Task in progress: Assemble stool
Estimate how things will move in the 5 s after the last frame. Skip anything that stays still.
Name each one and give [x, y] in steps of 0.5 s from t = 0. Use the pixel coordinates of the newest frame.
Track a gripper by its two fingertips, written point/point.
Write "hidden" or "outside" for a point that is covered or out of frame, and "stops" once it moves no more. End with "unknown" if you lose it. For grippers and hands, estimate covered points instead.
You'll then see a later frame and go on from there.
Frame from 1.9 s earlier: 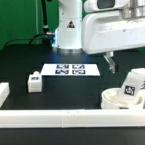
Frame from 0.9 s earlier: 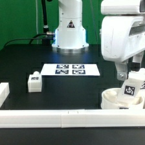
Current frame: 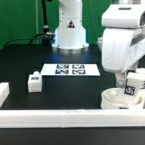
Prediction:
white stool leg: [138, 84] [138, 84] [138, 85] [138, 85] [137, 83] [136, 84] [133, 83] [130, 82] stops
gripper: [123, 85]/[130, 78] [123, 86]/[127, 82] [120, 86]/[129, 82] [120, 86]/[135, 85] [121, 86]/[137, 86] [128, 85]/[142, 87] [136, 84]/[144, 88] [135, 83]/outside [137, 63]/outside [130, 65]/outside [123, 69]/outside

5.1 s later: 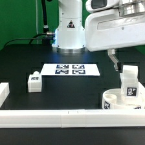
white stool leg: [131, 90] [131, 90] [131, 90] [131, 90] [131, 90] [131, 90] [130, 90] [131, 91] [135, 91] [137, 91] [138, 91]
white stool leg: [130, 82] [130, 82] [130, 82] [130, 82] [130, 82] [130, 82] [132, 83] [134, 83] [134, 82] [131, 81] [128, 83]
gripper: [123, 69]/outside [122, 70]/outside [126, 73]/[143, 68] [133, 78]/[137, 72] [130, 85]/[133, 77] [129, 86]/[133, 79] [130, 84]/[133, 80] [129, 84]/[136, 81] [128, 83]/[143, 82] [130, 82]/outside [133, 81]/outside

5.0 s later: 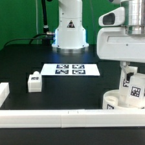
white stool leg: [138, 91] [139, 91] [140, 91] [141, 91] stops
white stool leg: [128, 83] [128, 83] [128, 83] [125, 83] [124, 83] stops
gripper: [133, 81]/outside [136, 80]/outside [140, 80]/[144, 83] [144, 80]/[143, 83] outside/[143, 83] [143, 55]/outside [131, 57]/outside [103, 50]/[130, 45] [94, 49]/[121, 43] [57, 41]/[85, 36] [51, 46]/[80, 43]

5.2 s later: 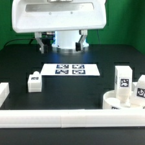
gripper: [47, 52]/[75, 50] [40, 53]/[67, 51] [18, 69]/[43, 67] [15, 71]/[40, 70] [18, 78]/[42, 76] [23, 76]/[47, 72] [28, 79]/[52, 75] [26, 81]/[49, 77] [23, 82]/[46, 81] [26, 82]/[49, 81] [28, 85]/[46, 84]

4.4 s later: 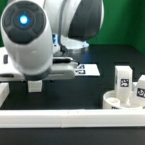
white stool leg: [35, 82] [37, 82] [42, 79] [57, 65] [57, 69] [66, 63] [75, 68] [79, 72] [106, 72] [108, 74] [112, 76]
gripper: [26, 81]/[49, 80] [28, 85]/[47, 84] [34, 83]/[45, 82] [49, 67]/[62, 68] [49, 72]/[62, 73] [57, 65]/[72, 66] [68, 69]/[83, 69] [71, 71]/[87, 71] [98, 72]/[114, 71] [101, 70]/[118, 69] [103, 75]/[119, 74]

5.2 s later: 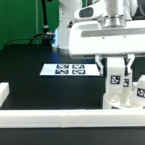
white stool leg: [115, 77] [116, 80] [115, 82] [114, 84] [117, 83] [120, 83] [122, 83] stops
gripper: [108, 75]/[123, 75] [108, 78]/[124, 78] [107, 82]/[123, 82] [107, 83]/[122, 83] [101, 82]/[129, 82] [99, 73]/[130, 72] [97, 67]/[129, 66] [97, 69]/[129, 68] [97, 70]/[129, 69] [100, 72]/[130, 71] [101, 72]/[131, 72]

